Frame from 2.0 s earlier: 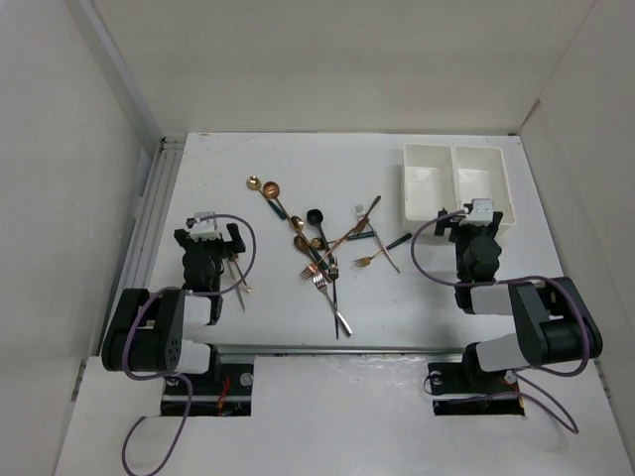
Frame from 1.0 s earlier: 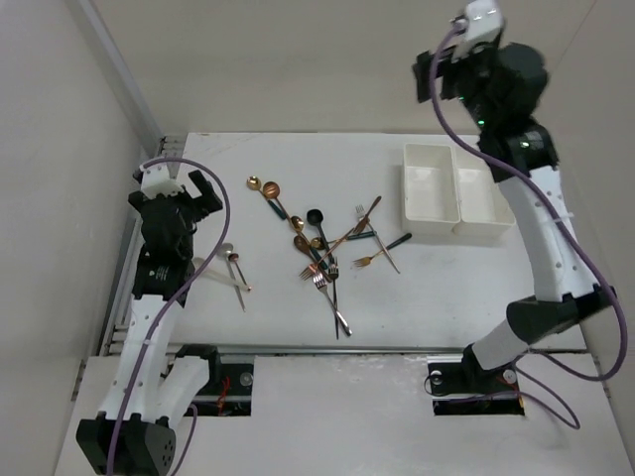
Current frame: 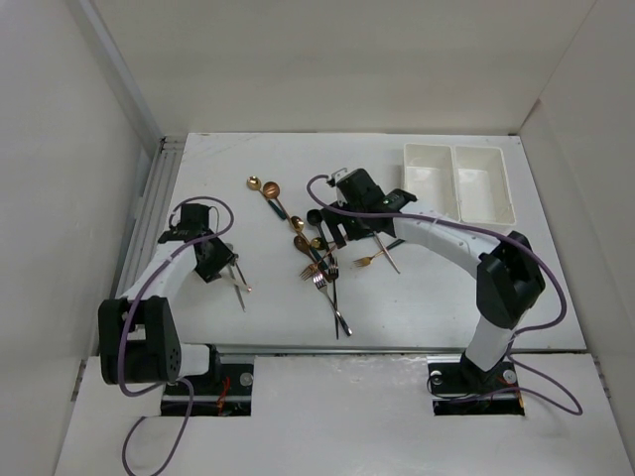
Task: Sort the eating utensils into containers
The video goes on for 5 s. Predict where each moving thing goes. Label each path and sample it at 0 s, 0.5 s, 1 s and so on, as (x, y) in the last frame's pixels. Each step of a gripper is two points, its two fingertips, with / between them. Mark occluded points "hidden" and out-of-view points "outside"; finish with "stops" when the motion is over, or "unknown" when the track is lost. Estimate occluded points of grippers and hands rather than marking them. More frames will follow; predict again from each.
beige spoon: (219, 275) (218, 274) (212, 269) (239, 184) (261, 165) (265, 165) (426, 143) (419, 194) stops
silver spoon: (232, 273) (232, 273) (232, 273) (232, 273) (232, 273) (232, 273) (232, 273) (232, 273) (232, 273) (230, 273) (232, 227)
robot's left gripper: (220, 274)/(230, 265) (213, 280)/(223, 271) (208, 268)/(210, 267) (229, 153)/(232, 153) (264, 159)/(267, 160) (244, 162)/(276, 164) (226, 221)/(261, 212) (232, 261)/(253, 256) (230, 271)/(245, 265) (224, 273)/(234, 269) (216, 250)/(217, 250)
robot's right gripper: (337, 240)/(361, 226) (337, 233)/(362, 219) (338, 227)/(362, 210) (279, 191)/(295, 162) (253, 200)/(263, 179) (260, 186)/(260, 186) (419, 154)/(419, 154) (412, 200)/(432, 197) (420, 174)/(444, 172) (423, 175)/(447, 172) (406, 171)/(430, 163)

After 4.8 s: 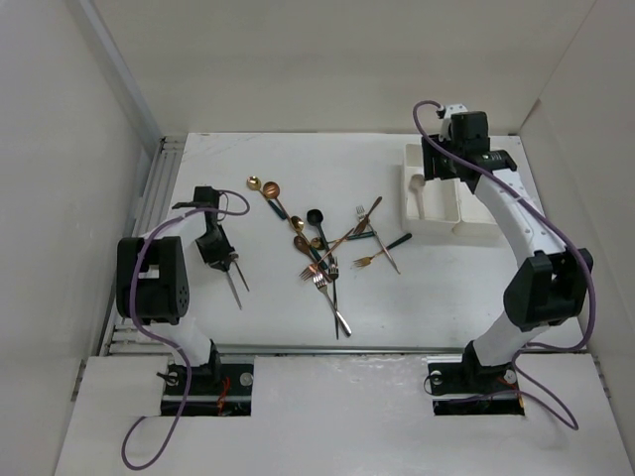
silver spoon: (227, 274) (240, 147) (275, 151) (286, 155) (405, 155) (431, 170) (422, 189) (422, 189) (422, 189) hidden hidden
small copper spoon: (238, 270) (238, 270) (238, 270) (238, 270) (238, 270) (238, 270) (238, 270) (240, 271) (250, 221) (285, 143) (290, 153)
robot's left gripper: (225, 268)/(226, 268) (240, 146)/(241, 145) (281, 147)/(282, 147) (273, 153)/(289, 151) (237, 198)/(272, 192) (223, 254)/(255, 243) (231, 267)/(253, 259) (238, 269)/(242, 267) (249, 226)/(250, 225) (285, 140)/(286, 140) (291, 153)/(292, 153)
robot's right gripper: (424, 170)/(447, 167) (301, 194)/(322, 166) (268, 175)/(287, 155) (278, 168)/(278, 167) (406, 152)/(407, 152) (434, 194)/(436, 194) (426, 188)/(448, 188) (435, 168)/(460, 168) (403, 162)/(435, 155) (283, 172)/(304, 150) (283, 168)/(288, 164)

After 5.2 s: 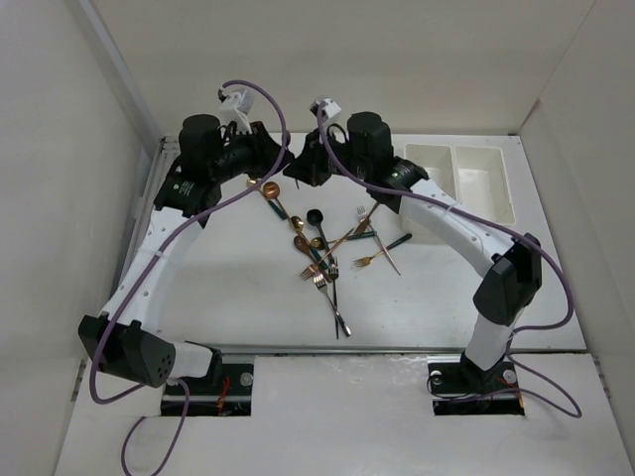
small copper spoon: (292, 159) hidden (426, 201) hidden (432, 201) stops
large silver fork: (332, 303) (332, 303) (332, 303) (332, 303) (332, 304) (332, 304) (333, 294) (343, 239) (461, 187) (464, 196) (464, 198)
copper fork: (324, 256) (324, 256) (324, 256) (324, 256) (324, 256) (322, 255) (310, 250) stops
robot's left gripper: (289, 155)/(294, 155) (245, 181)/(280, 177) (219, 211)/(255, 206) (210, 208)/(246, 202) (207, 208)/(244, 201) (207, 211)/(244, 204) (207, 210)/(243, 203) (201, 210)/(237, 203) (194, 211)/(231, 204) stops
robot's right gripper: (285, 168)/(285, 168) (419, 158)/(419, 158) (416, 198)/(440, 197) (332, 233)/(349, 220) (325, 294)/(332, 286) (322, 300)/(328, 293) (325, 302)/(325, 302) (329, 205)/(329, 205) (496, 149)/(496, 149) (461, 172)/(490, 169) (329, 246)/(334, 238)

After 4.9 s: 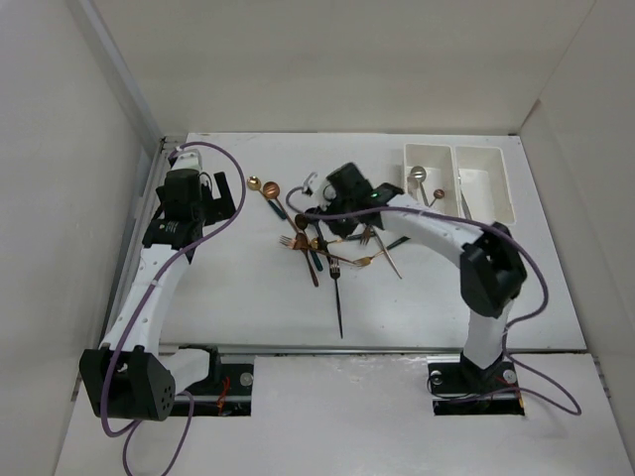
copper fork: (315, 251) (315, 251) (319, 253) (321, 214) (454, 140) (472, 179) (468, 194) stops
black fork: (337, 295) (337, 295) (336, 298) (336, 298) (336, 298) (336, 298) (336, 298) (336, 298) (332, 301) (341, 294) (414, 139)
robot's right gripper: (334, 230)/(339, 224) (314, 249)/(317, 243) (322, 258)/(324, 256) (323, 240)/(323, 240) (477, 110)/(477, 110) (471, 177)/(484, 176) (428, 151)/(463, 145) (324, 297)/(350, 277) (321, 303)/(333, 294) (337, 288)/(337, 288) (412, 131)/(412, 131)

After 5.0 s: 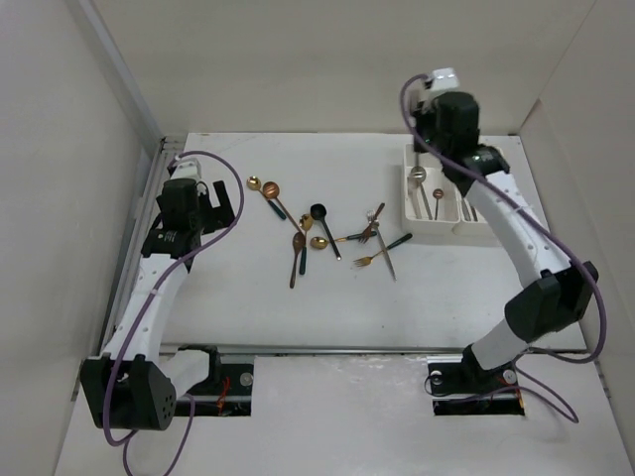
black fork: (416, 134) (478, 179) (467, 193) stops
black spoon: (325, 229) (325, 229) (325, 229) (325, 229) (325, 229) (326, 229) (330, 213) (431, 143) (426, 183) (426, 195) (427, 195)
robot's left gripper: (191, 219)/(228, 211) (180, 220)/(217, 210) (181, 222)/(217, 211) (183, 221)/(219, 211) (182, 220)/(219, 210) (182, 221)/(219, 211) (183, 221)/(220, 211) (219, 189)/(253, 184) (210, 144)/(245, 142) (257, 215)/(281, 211) (258, 213)/(274, 210)
robot's right gripper: (412, 131)/(412, 131) (480, 169)/(480, 169) (464, 163)/(493, 161) (344, 265)/(355, 242) (321, 214)/(332, 209) (321, 230)/(329, 226) (327, 209)/(329, 208) (430, 132)/(433, 132) (413, 181)/(440, 179) (421, 164)/(451, 164) (421, 174)/(451, 173)

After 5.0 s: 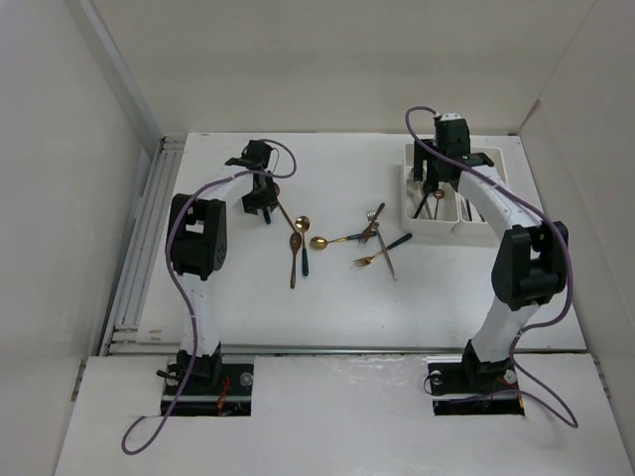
gold spoon with green handle: (263, 199) (240, 199) (285, 93) (319, 102) (320, 102) (339, 106) (417, 141) (436, 198) stops
robot's left gripper: (259, 213)/(270, 211) (243, 211)/(246, 210) (282, 98)/(285, 99) (315, 127)/(317, 128) (317, 129)/(319, 130) (302, 125)/(327, 134) (257, 162)/(291, 164) (237, 188)/(273, 187) (202, 196)/(238, 189) (194, 204)/(230, 194) (193, 203)/(229, 193)
robot's right gripper: (421, 173)/(451, 172) (404, 167)/(434, 161) (317, 159)/(340, 139) (297, 153)/(312, 139) (302, 145)/(309, 141) (310, 144)/(312, 143) (420, 178)/(423, 178) (424, 207)/(441, 207) (322, 209)/(329, 206) (301, 260)/(309, 254) (306, 254)/(309, 253)

